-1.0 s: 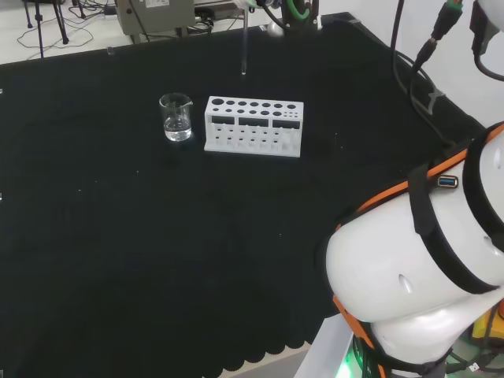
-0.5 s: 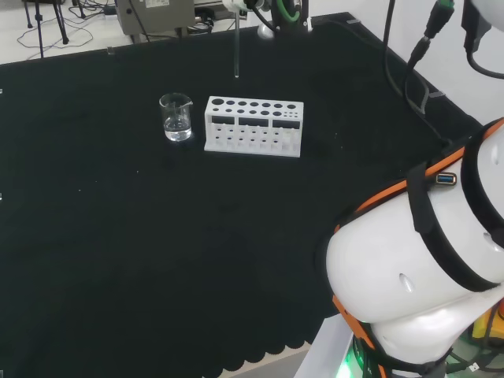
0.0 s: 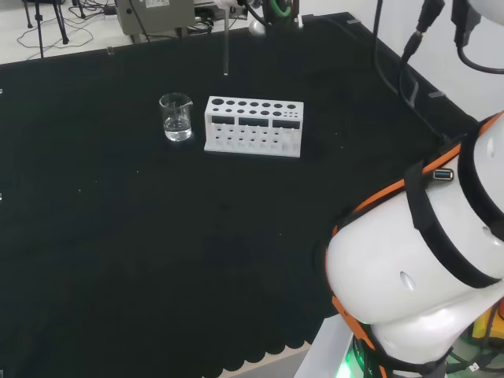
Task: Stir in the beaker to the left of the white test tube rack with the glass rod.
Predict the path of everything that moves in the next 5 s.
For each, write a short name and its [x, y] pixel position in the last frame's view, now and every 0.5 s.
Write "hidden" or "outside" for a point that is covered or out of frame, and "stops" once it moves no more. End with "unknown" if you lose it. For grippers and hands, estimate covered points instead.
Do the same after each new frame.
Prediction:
glass rod: [227, 30] [204, 28] [192, 33] [179, 38] [171, 44] [180, 52] [185, 55] [185, 60] [185, 67] [185, 74] [176, 77]
robot's hand: outside outside outside outside [161, 7] [171, 13] [173, 21] [173, 23] [171, 31] [174, 38] [167, 42]

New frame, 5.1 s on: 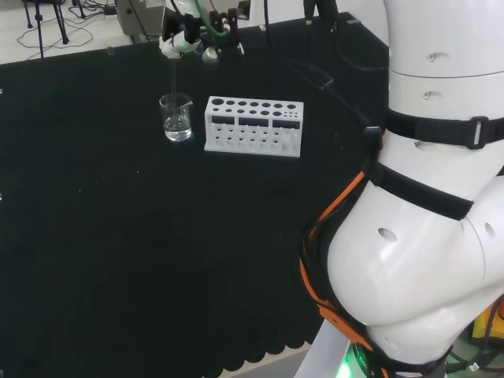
glass rod: [174, 78] [164, 80] [173, 75] [180, 75] [168, 80] [167, 82] [179, 78] [180, 80] [165, 80] [169, 76] [172, 72]
robot's hand: [163, 42] [150, 41] [159, 37] [171, 37] [145, 45] [147, 41] [169, 36] [169, 42] [151, 42] [154, 38] [163, 41]

